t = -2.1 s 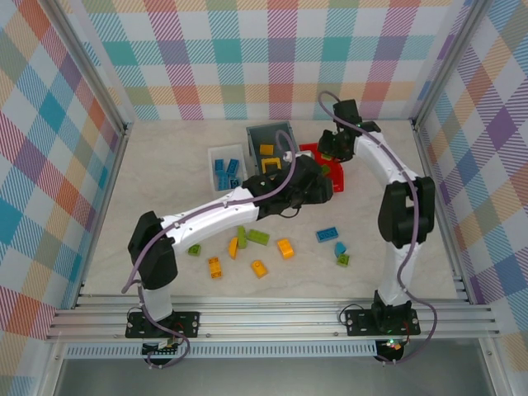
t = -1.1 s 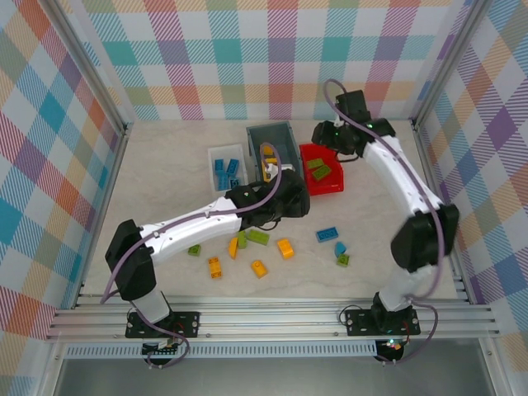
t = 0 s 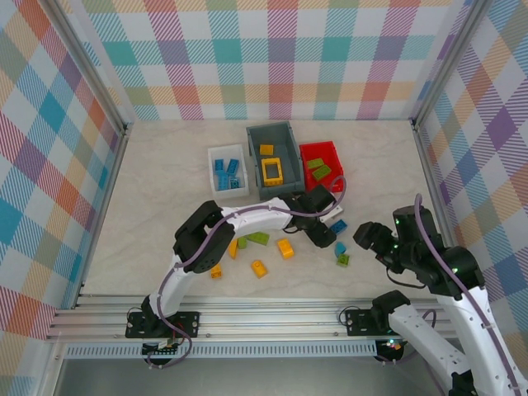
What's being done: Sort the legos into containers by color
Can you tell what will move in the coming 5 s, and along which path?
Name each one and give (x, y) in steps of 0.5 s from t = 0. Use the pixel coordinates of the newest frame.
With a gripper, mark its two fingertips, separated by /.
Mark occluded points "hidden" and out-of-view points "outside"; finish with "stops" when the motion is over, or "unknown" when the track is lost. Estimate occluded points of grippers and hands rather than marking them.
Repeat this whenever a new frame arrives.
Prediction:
long blue brick: (337, 229) (334, 230) (334, 232) hidden hidden (229, 169) stops
robot's left gripper: (315, 221)/(329, 239) (334, 208)/(349, 226) (334, 218)/(344, 230) (319, 214)/(327, 221) (238, 155)/(247, 155) (221, 160)/(233, 158) (207, 158)/(224, 152) (129, 222)/(146, 206) (111, 263)/(125, 246) (111, 265)/(125, 248) (165, 235)/(177, 222)
robot's right gripper: (358, 234)/(377, 249) (363, 233)/(381, 247) (372, 229)/(389, 243) (359, 222)/(376, 232) (276, 220)/(293, 215) (244, 211)/(262, 203) (225, 234)/(242, 220) (200, 262)/(211, 242) (193, 260)/(203, 241) (194, 255)/(198, 245) (222, 211)/(230, 204)

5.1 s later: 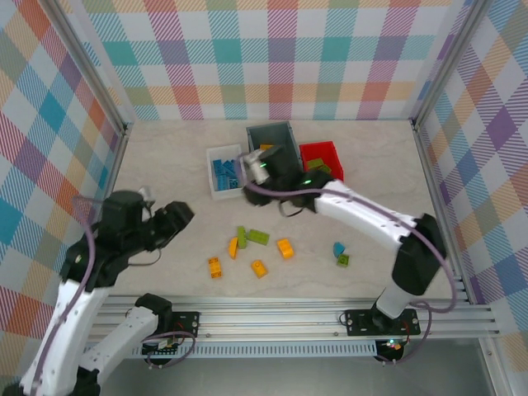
small green square brick: hidden (318, 175) (318, 163) (313, 165) (313, 165) (313, 165) (313, 165) (313, 165) (313, 165) hidden hidden
orange stepped brick: (214, 267) (214, 267) (214, 267) (214, 267) (214, 267) (214, 267) hidden hidden (264, 167) hidden hidden
robot's left gripper: (180, 224)/(193, 212) (278, 207)/(296, 207) (304, 195)/(325, 200) (278, 199)/(300, 203) (212, 243)/(237, 243) (199, 273)/(222, 266) (208, 273)/(219, 270) (239, 209)/(247, 207) (272, 152)/(279, 150) (271, 149)/(284, 146) (270, 140)/(284, 137)
robot's right gripper: (246, 192)/(255, 187) (317, 171)/(327, 174) (312, 159)/(326, 165) (314, 144)/(331, 150) (265, 234)/(286, 222) (258, 281)/(277, 264) (259, 276)/(278, 261) (298, 205)/(321, 204) (294, 169)/(315, 174) (285, 160)/(305, 164) (302, 167)/(321, 170)

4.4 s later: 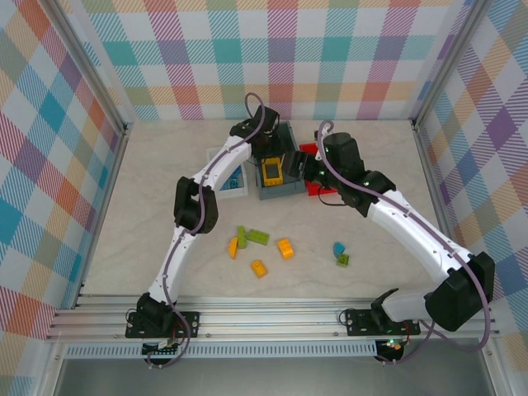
small green square brick: (342, 260) hidden hidden hidden hidden hidden hidden hidden hidden (323, 162) (323, 162)
robot's left gripper: (271, 152)/(281, 150) (272, 146)/(285, 143) (281, 172)/(298, 172) (279, 253)/(296, 258) (277, 249)/(294, 253) (270, 240)/(287, 244) (290, 224)/(308, 230) (289, 222)/(308, 227) (297, 227)/(318, 235) (331, 235)/(354, 244) (329, 239)/(350, 254)
robot's right gripper: (285, 160)/(305, 164) (295, 164)/(314, 168) (328, 222)/(349, 229) (331, 261)/(350, 267) (338, 260)/(347, 262) (322, 236)/(331, 238) (321, 168)/(329, 171) (316, 149)/(326, 154) (317, 140)/(332, 148) (366, 172)/(390, 183) (378, 197)/(403, 207)

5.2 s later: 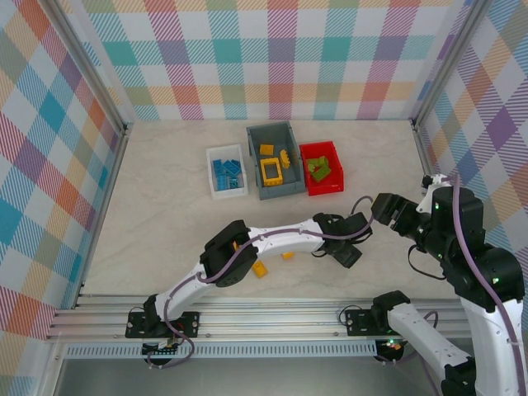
robot's left gripper: (331, 239)/(349, 255) (338, 242)/(346, 251) (320, 227)/(327, 233) (237, 170)/(247, 171) (221, 173)/(231, 172) (215, 172)/(232, 170) (212, 148)/(233, 144) (207, 216)/(226, 210) (200, 227)/(217, 221) (214, 222)/(231, 216) (236, 200)/(252, 194)
robot's right gripper: (377, 198)/(402, 208) (375, 201)/(398, 210) (364, 199)/(386, 207) (279, 211)/(298, 206) (251, 210)/(270, 205) (253, 215)/(272, 210) (266, 226)/(286, 219) (279, 253)/(296, 247) (281, 249)/(290, 246) (283, 205)/(292, 203) (277, 161)/(286, 160)

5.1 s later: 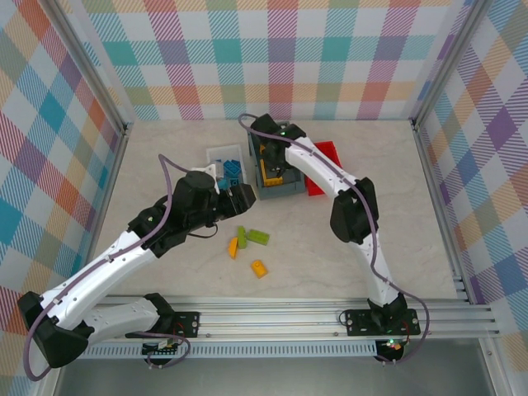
robot's left gripper: (237, 199)/(253, 193) (236, 200)/(253, 194) (237, 209)/(258, 215) (240, 214)/(255, 229) (233, 223)/(249, 236) (223, 247)/(242, 255) (227, 249)/(240, 253) (224, 247)/(230, 248) (255, 180)/(262, 181) (271, 146)/(276, 146) (271, 147)/(285, 146)
robot's right gripper: (278, 163)/(286, 162) (274, 166)/(290, 163) (283, 159)/(305, 156) (303, 228)/(320, 223) (294, 234)/(311, 229) (282, 241)/(298, 235) (277, 244)/(293, 238) (275, 244)/(291, 239) (286, 218)/(305, 215) (278, 186)/(299, 184) (275, 189)/(296, 187)

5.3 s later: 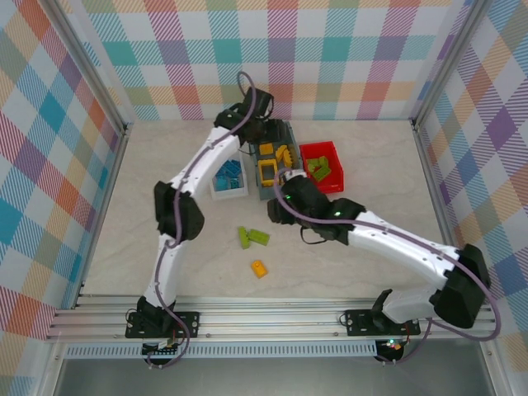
narrow green brick: (243, 238) hidden (244, 238) (243, 241) (301, 188) (316, 168) stops
wide flat green brick: (257, 237) hidden hidden hidden (256, 225) hidden hidden hidden hidden (256, 225) (256, 225)
robot's left gripper: (265, 135)/(280, 132) (173, 186)/(193, 180) (163, 233)/(182, 227) (165, 234)/(184, 228) (210, 211)/(225, 206) (296, 200)/(316, 204) (296, 204)/(317, 209) (242, 254)/(265, 254) (248, 273)/(271, 265) (254, 274)/(263, 269) (258, 220)/(266, 216)
robot's right gripper: (272, 206)/(289, 204) (241, 251)/(259, 248) (235, 243)/(252, 240) (238, 239)/(244, 237) (288, 181)/(296, 181) (319, 160)/(326, 160) (312, 161)/(326, 162) (294, 170)/(315, 166) (304, 232)/(322, 223) (304, 237)/(321, 227) (299, 228)/(317, 218)

